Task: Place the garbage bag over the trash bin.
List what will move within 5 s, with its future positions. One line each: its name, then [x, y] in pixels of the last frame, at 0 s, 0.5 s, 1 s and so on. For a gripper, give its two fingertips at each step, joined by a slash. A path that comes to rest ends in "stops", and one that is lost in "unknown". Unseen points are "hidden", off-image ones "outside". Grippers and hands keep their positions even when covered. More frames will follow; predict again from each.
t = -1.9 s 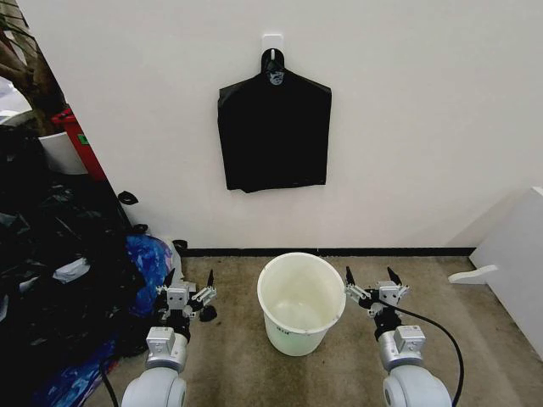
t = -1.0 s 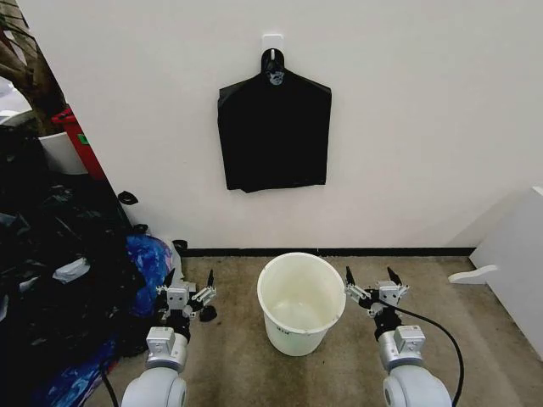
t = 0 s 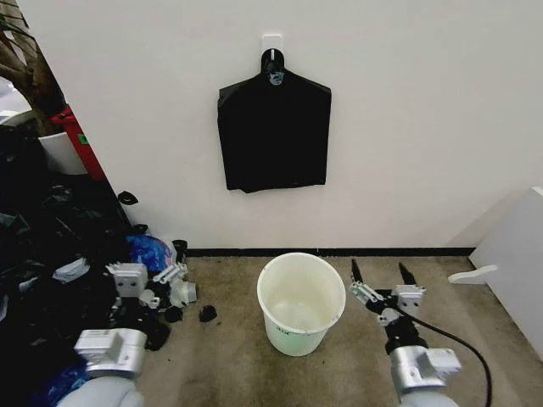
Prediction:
robot's left gripper: [133, 242]/[179, 242] [127, 239]/[176, 242] [127, 240]/[176, 243] [124, 238]/[173, 241] [120, 238]/[170, 240] [122, 239]/[171, 241] [124, 239]/[173, 241] [125, 237]/[174, 240] stops
robot's right gripper: [396, 261]/[356, 260] [391, 253]/[353, 252] [375, 224]/[350, 214] [333, 181]/[317, 165] [292, 131]/[283, 102] [277, 97]/[266, 63] [277, 83]/[267, 48] [275, 74]/[267, 47] [274, 68]/[271, 60] [272, 71]/[272, 71] [274, 114]/[274, 114]

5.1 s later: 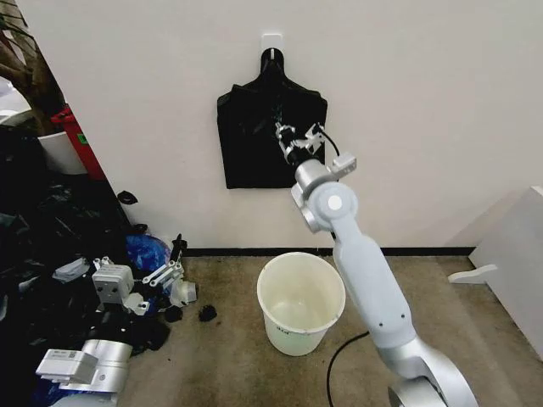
black garbage bag: [273, 132] [273, 135] [273, 137] [274, 140] [273, 142] [270, 141] stops
robot's left gripper: [127, 234]/[177, 237] [127, 234]/[177, 237] [128, 234]/[178, 238] [130, 234]/[180, 238] [130, 233]/[180, 237] [143, 217]/[189, 223] [152, 169]/[193, 176] [203, 129]/[239, 136] [240, 112]/[277, 123] [245, 120]/[277, 131] [256, 124]/[269, 129]
robot's right gripper: [274, 122]/[274, 122] [272, 141]/[272, 141] [274, 170]/[274, 169] [272, 199]/[272, 198] [275, 188]/[275, 188] [269, 166]/[269, 166] [263, 176]/[263, 176] [262, 178]/[262, 178] [270, 176]/[270, 176] stops

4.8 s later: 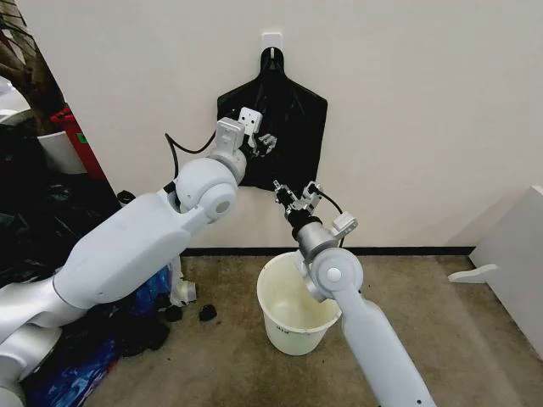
robot's left gripper: [251, 122]/[272, 129] [261, 124]/[263, 125] [251, 122]/[267, 128] [255, 122]/[288, 135] [259, 123]/[286, 133] [259, 122]/[283, 131] [251, 120]/[273, 129] [263, 125]/[277, 130] [267, 122]/[267, 122] [251, 105]/[251, 105] [235, 95]/[235, 95]
robot's right gripper: [272, 175]/[272, 175] [271, 175]/[271, 175] [272, 174]/[272, 173] [273, 174]/[273, 174] [273, 175]/[273, 175] [273, 177]/[273, 177] [273, 177]/[273, 177] [274, 176]/[274, 176] [277, 176]/[277, 176] [284, 180]/[284, 179] [285, 184]/[281, 181]

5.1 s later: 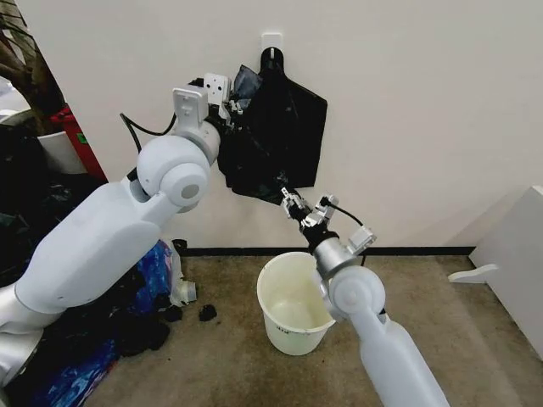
black garbage bag: [259, 139] [257, 139] [257, 140] [257, 140] [257, 140] [256, 139] [256, 143] [256, 157] [258, 177] [279, 189] [299, 216]
robot's left gripper: [235, 97]/[235, 97] [230, 104]/[230, 104] [229, 106]/[229, 106] [227, 107]/[227, 107] [226, 106]/[226, 106] [226, 104]/[226, 104] [222, 106]/[222, 106] [220, 141]/[220, 141] [211, 164]/[211, 164] [236, 168]/[236, 168] [264, 209]/[264, 209]
robot's right gripper: [286, 186]/[279, 183] [316, 153]/[292, 148] [308, 123]/[273, 118] [294, 125]/[258, 120] [299, 125]/[264, 119] [297, 123]/[275, 118] [288, 120]/[285, 119] [289, 142]/[289, 142] [291, 156]/[291, 156] [329, 154]/[329, 154] [350, 191]/[350, 190]

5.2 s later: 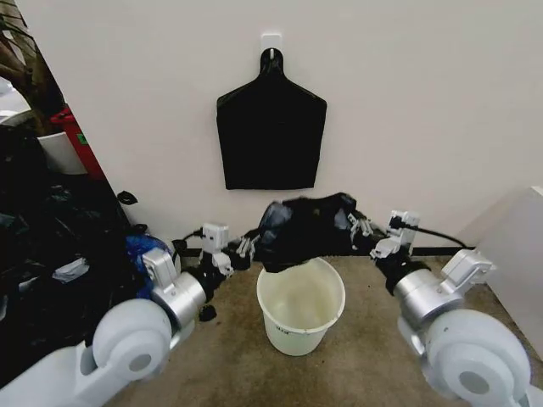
black garbage bag: [305, 230] [301, 254] [297, 270] [295, 296] [296, 305] [298, 308] [300, 305] [301, 303] [302, 305] [301, 307] [300, 309]
robot's left gripper: [262, 227]/[262, 227] [256, 261]/[257, 261] [244, 272]/[244, 272] [238, 301]/[238, 301] [235, 308]/[235, 308] [236, 312]/[236, 312] [243, 307]/[243, 307] [246, 313]/[246, 313] [249, 317]/[249, 317] [241, 317]/[247, 318] [219, 315]/[242, 319]
robot's right gripper: [347, 206]/[347, 206] [340, 232]/[340, 232] [335, 263]/[335, 262] [339, 294]/[339, 294] [342, 318]/[342, 318] [347, 329]/[347, 329] [351, 308]/[351, 308] [345, 305]/[345, 305] [343, 302]/[343, 302] [351, 306]/[340, 305] [369, 312]/[340, 311]

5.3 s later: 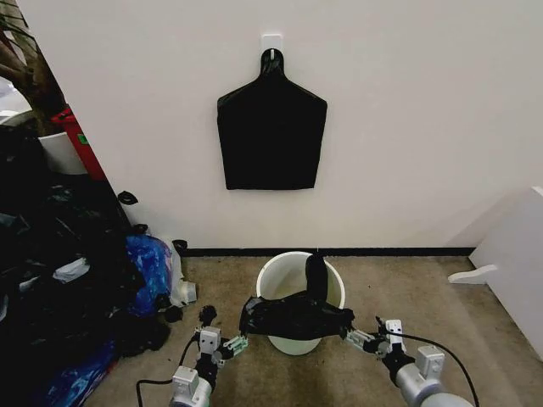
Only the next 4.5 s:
robot's left gripper: [215, 315]/[246, 320] [213, 317]/[244, 324] [223, 310]/[256, 320] [223, 292]/[258, 299] [223, 293]/[259, 298] [222, 291]/[257, 296] [224, 294]/[259, 299] [226, 295]/[260, 301] [224, 292]/[259, 298] [216, 273]/[253, 278]
robot's right gripper: [372, 316]/[342, 317] [371, 322]/[344, 328] [374, 308]/[345, 317] [372, 253]/[344, 255] [351, 242]/[325, 245] [318, 265]/[291, 262] [314, 275]/[287, 268] [312, 268]/[284, 262] [323, 226]/[299, 232] [321, 232]/[303, 245]

